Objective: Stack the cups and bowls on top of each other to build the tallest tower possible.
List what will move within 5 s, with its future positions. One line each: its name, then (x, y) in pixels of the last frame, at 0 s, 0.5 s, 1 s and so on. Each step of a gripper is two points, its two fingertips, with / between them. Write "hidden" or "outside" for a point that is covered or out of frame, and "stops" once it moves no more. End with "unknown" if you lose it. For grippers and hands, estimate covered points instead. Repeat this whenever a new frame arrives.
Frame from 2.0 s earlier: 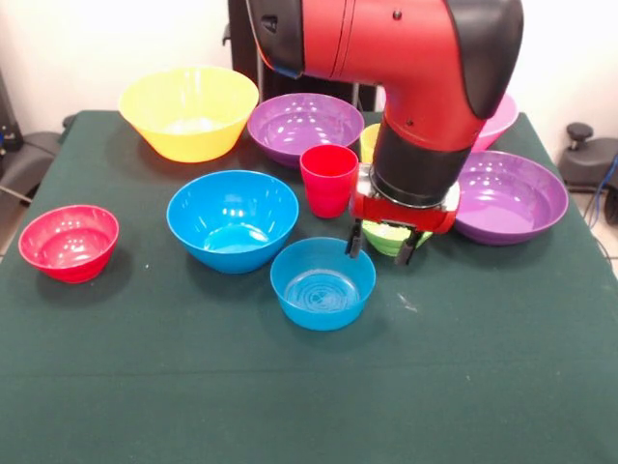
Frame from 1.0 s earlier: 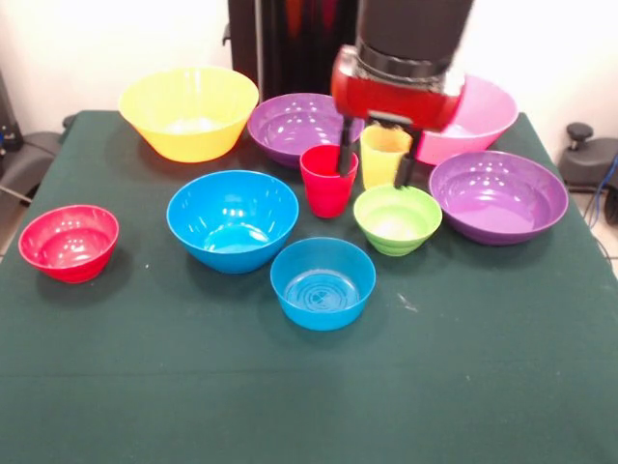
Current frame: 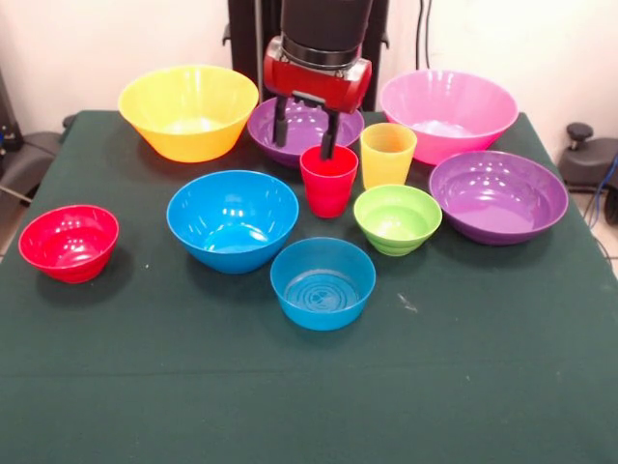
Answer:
gripper: (322, 158)/(288, 147) (325, 145)/(293, 134) (311, 125)/(280, 115) (311, 124)/(280, 114) (318, 134)/(287, 125) (322, 145)/(290, 136) (331, 157)/(299, 149) (327, 153)/(296, 145) (311, 134)/(280, 125) (315, 137)/(285, 128) (320, 142)/(292, 133)

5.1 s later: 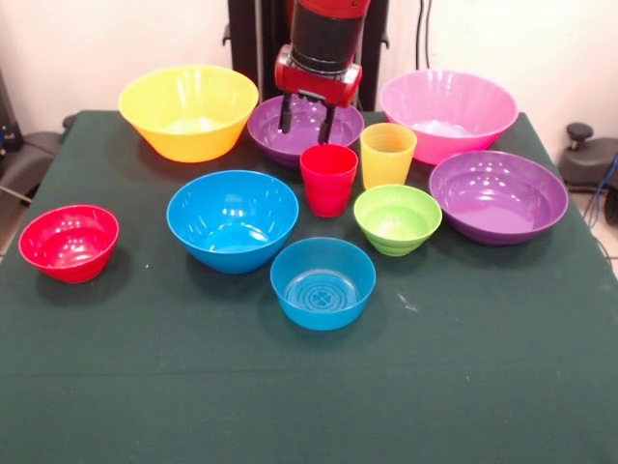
red cup: (328, 179) (328, 176) (328, 177) (327, 178) (331, 180) (336, 188) stops
gripper: (320, 142)/(292, 134) (315, 142)/(287, 133) (314, 142)/(286, 133) (312, 143)/(284, 134) (316, 145)/(288, 136) (322, 151)/(294, 143) (328, 154)/(300, 146) (343, 157)/(314, 149) (347, 162)/(318, 153) (345, 165)/(315, 157) (341, 168)/(311, 159)

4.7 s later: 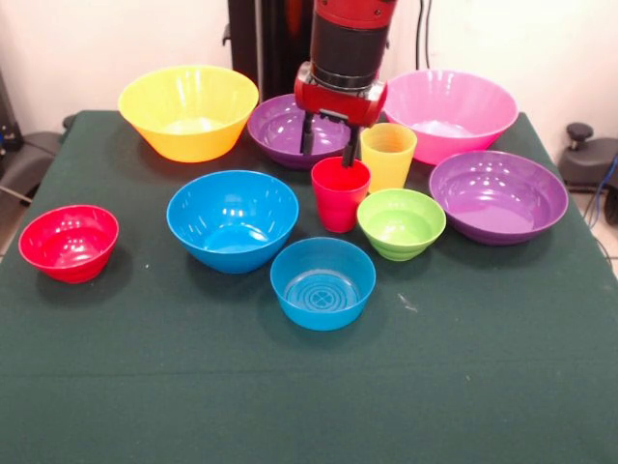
red cup: (340, 193) (340, 187) (337, 180) (332, 178) (327, 187) (328, 195) (349, 196) (364, 189) (366, 171) (366, 143) (352, 153)
small green bowl: (401, 223) (401, 223) (401, 223) (401, 223) (401, 223) (404, 225) (415, 234) (425, 242) stops
gripper: (343, 166)/(313, 158) (340, 169)/(312, 159) (334, 167)/(307, 157) (326, 178)/(298, 168) (319, 194)/(292, 185) (334, 197)/(306, 189) (331, 193)/(331, 193) (342, 189)/(342, 189) (342, 173)/(342, 173) (342, 139)/(342, 139) (322, 154)/(322, 154)

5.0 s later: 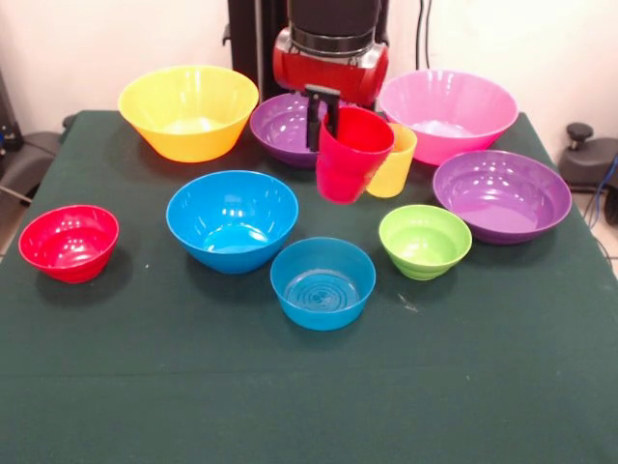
red cup: (352, 153) (333, 198) (315, 234) (306, 248) (304, 249) (304, 252) (310, 257) (324, 261) (333, 262) (338, 260) (333, 253)
translucent blue bowl: (323, 283) (323, 283) (316, 281) (306, 276) stops
large blue bowl: (233, 221) (233, 221) (228, 216) (220, 205) (219, 202) (216, 202) (210, 203) stops
gripper: (322, 154)/(322, 154) (301, 203)/(301, 203) (282, 237)/(282, 237) (280, 244)/(280, 244) (277, 247)/(277, 247) (275, 253)/(275, 253) (282, 261)/(282, 261) (297, 263)/(297, 263) (308, 261)/(308, 261) (316, 254)/(316, 254) (306, 250)/(306, 250)

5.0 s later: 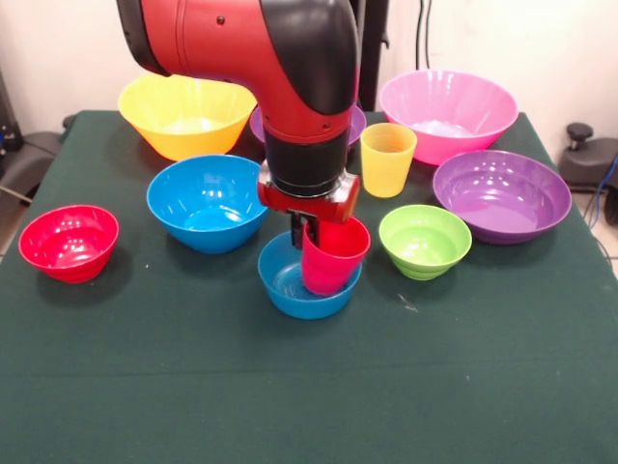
red cup: (333, 253) (319, 248) (316, 246) (310, 248) stops
gripper: (306, 250)/(306, 250) (291, 245)/(291, 245) (290, 245)/(290, 245) (289, 243)/(289, 243) (306, 245)/(275, 236) (306, 244)/(275, 235) (308, 244)/(276, 235) (311, 230)/(278, 221) (309, 210)/(275, 201) (318, 205)/(282, 195) (328, 197)/(292, 188)

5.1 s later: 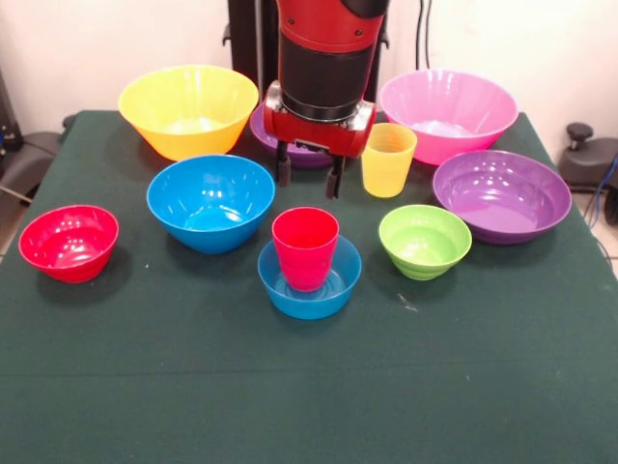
small green bowl: (425, 242) (425, 242) (425, 242) (425, 242) (425, 242) (425, 242) (425, 242) (425, 242) (426, 242) (432, 245) (444, 249)
gripper: (326, 196)/(290, 187) (327, 188)/(292, 178) (349, 167)/(317, 154) (349, 132)/(320, 117) (331, 142)/(304, 127) (346, 175)/(319, 160) (382, 204)/(356, 187) (394, 231)/(368, 213) (408, 250)/(382, 231) (412, 253)/(389, 231) (425, 248)/(404, 225)

